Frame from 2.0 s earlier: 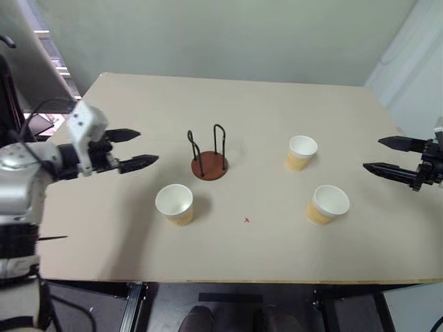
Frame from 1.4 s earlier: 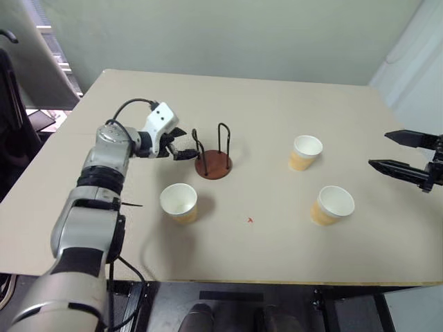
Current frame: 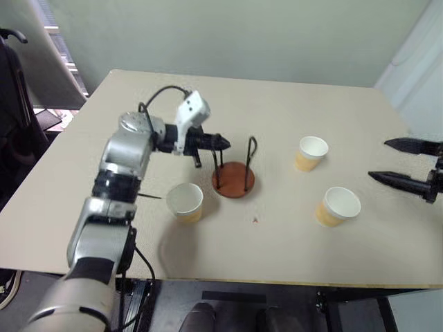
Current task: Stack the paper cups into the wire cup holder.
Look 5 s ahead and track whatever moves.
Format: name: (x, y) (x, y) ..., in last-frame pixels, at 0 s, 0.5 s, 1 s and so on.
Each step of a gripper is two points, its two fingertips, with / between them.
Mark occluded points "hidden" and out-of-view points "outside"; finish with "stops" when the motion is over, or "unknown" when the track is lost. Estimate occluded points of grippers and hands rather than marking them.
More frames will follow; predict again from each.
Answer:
wire cup holder with wooden base: (233, 171) (249, 207) (254, 218) (255, 221) (255, 221) (253, 221) (251, 222) (249, 222) stops
yellow paper cup: (338, 207) (334, 205) (334, 205) (334, 205) (334, 205) (332, 204) (330, 203) (319, 198) (264, 174) (256, 193) (248, 209)
yellow paper cup: (311, 154) (307, 154) (307, 154) (307, 154) (307, 154) (305, 153) (302, 153) (299, 152) (297, 151) stops
yellow paper cup: (186, 203) (185, 203) (185, 203) (185, 203) (185, 203) (182, 205) (179, 206) (176, 206) stops
left gripper: (230, 143)/(230, 146) (246, 177)/(247, 180) (251, 190)/(253, 196) (247, 190)/(250, 204) (235, 184)/(239, 210) (207, 185)/(210, 214) (176, 188)/(178, 221) (174, 184)/(178, 215) (173, 183)/(178, 214) (174, 185)/(179, 216) (175, 188)/(180, 219)
right gripper: (384, 142)/(368, 173) (354, 154)/(349, 191) (340, 158)/(337, 197) (335, 162)/(333, 200) (331, 167)/(329, 203) (331, 187)/(330, 213) (329, 207)/(330, 221) (324, 199)/(320, 207) (281, 174)/(274, 187) (281, 159)/(276, 179) (283, 133)/(280, 163)

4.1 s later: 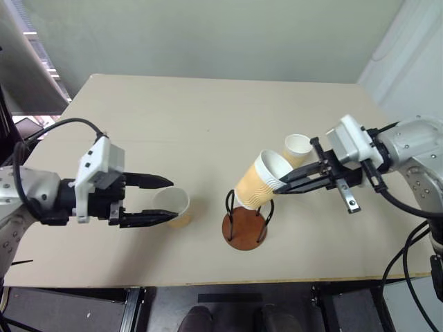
yellow paper cup: (262, 180) (254, 196) (246, 212) (244, 215) stops
yellow paper cup: (297, 151) (296, 151) (295, 151) (297, 151) (299, 152) (287, 135) (260, 175) (254, 190) (250, 198) (245, 205) (242, 210)
left gripper: (174, 183)/(179, 214) (174, 186)/(180, 217) (175, 188)/(180, 219) (175, 188)/(181, 219) (175, 188)/(181, 219) (174, 188)/(181, 219) (174, 189)/(181, 220) (174, 192)/(181, 222) (170, 195)/(175, 225) (164, 199)/(167, 227) (162, 204)/(165, 226)
right gripper: (279, 180)/(273, 192) (281, 154)/(276, 176) (284, 128)/(280, 160) (295, 142)/(291, 169) (295, 153)/(292, 168) (292, 136)/(284, 147) (275, 173)/(268, 189) (266, 192)/(262, 206) (291, 172)/(291, 195) (323, 144)/(327, 180) (341, 129)/(347, 172)

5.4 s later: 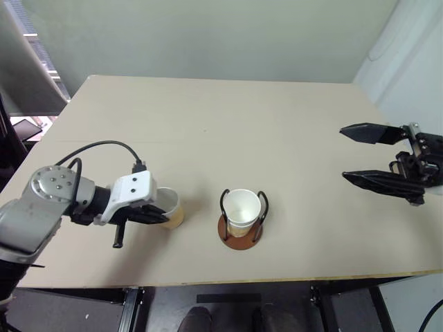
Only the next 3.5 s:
yellow paper cup: (165, 207) (190, 181) (242, 169) (247, 188) (250, 196) (248, 205) stops
left gripper: (166, 212)/(170, 220) (190, 184)/(193, 191) (238, 174)/(241, 185) (242, 193)/(242, 204) (244, 195)/(236, 210) (239, 167)/(221, 206) (175, 175)/(174, 209) (144, 181)/(152, 212)
right gripper: (339, 131)/(342, 174) (342, 129)/(343, 173) (340, 135)/(341, 179) (348, 144)/(345, 188) (348, 146)/(344, 188) (347, 147)/(343, 190) (340, 160)/(338, 196) (337, 166)/(337, 199)

